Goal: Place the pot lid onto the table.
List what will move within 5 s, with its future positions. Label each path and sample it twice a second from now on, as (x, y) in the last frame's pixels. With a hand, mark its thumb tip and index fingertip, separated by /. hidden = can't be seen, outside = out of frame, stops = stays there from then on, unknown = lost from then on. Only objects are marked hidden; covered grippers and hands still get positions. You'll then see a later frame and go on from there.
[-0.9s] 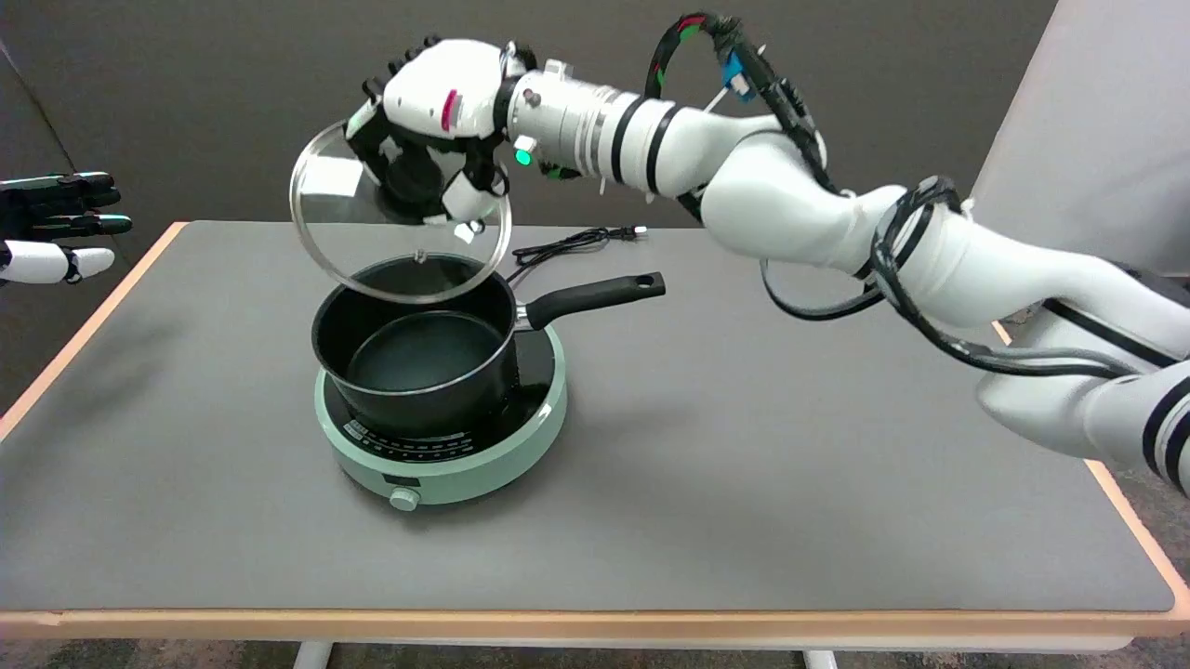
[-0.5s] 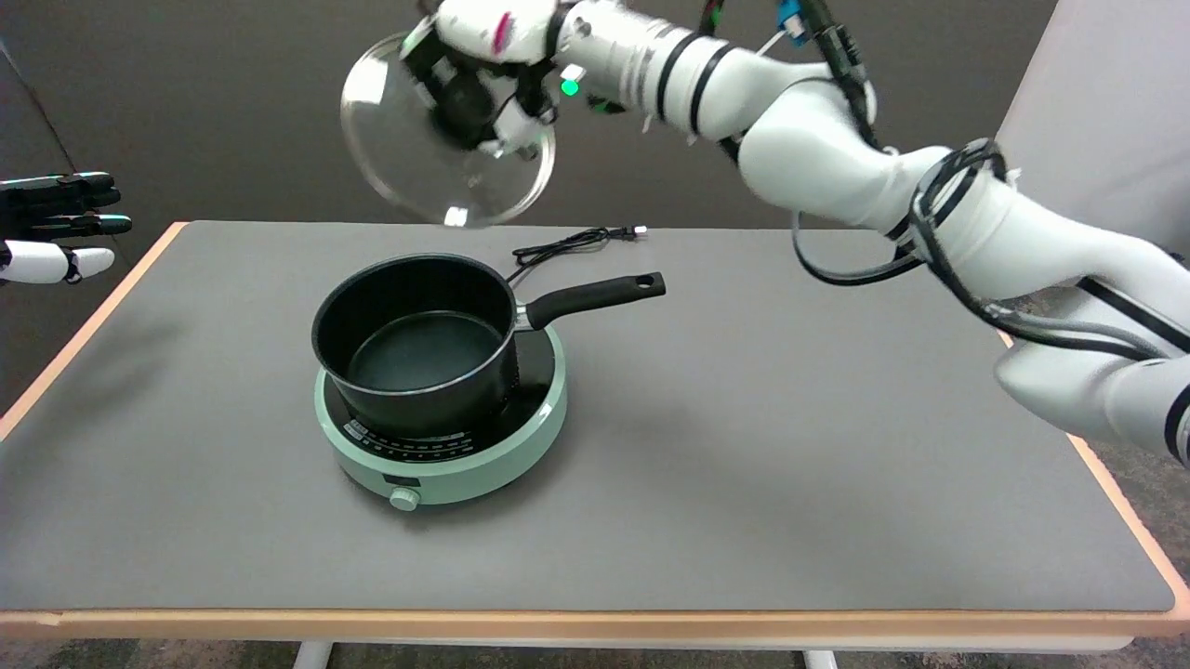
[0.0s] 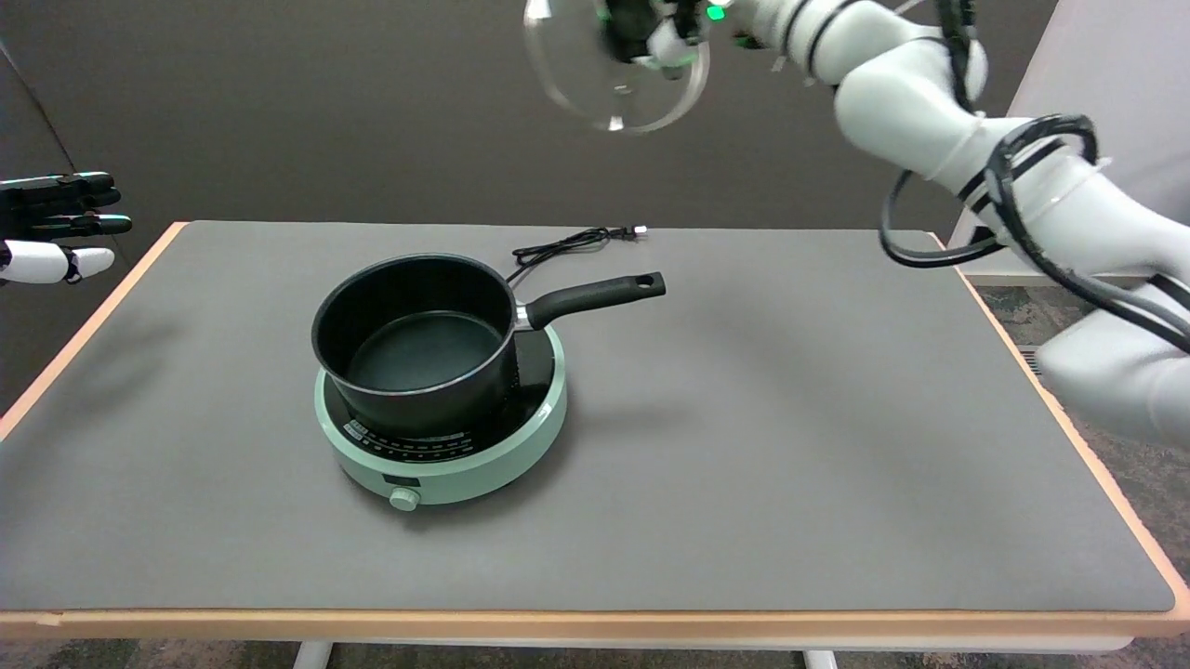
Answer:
glass pot lid with black knob: (617, 41) (752, 106) (809, 175) (808, 235) (784, 284) (762, 313) (750, 320) stops
right robot hand: (642, 61)/(619, 39) (772, 117)/(751, 99) (827, 183)/(806, 166) (829, 238)/(806, 223) (806, 285)/(783, 270) (784, 310)/(760, 296) (768, 316)/(747, 303) (762, 315)/(742, 302) (756, 310)/(737, 297) (737, 303)/(713, 235) (718, 259)/(695, 178)

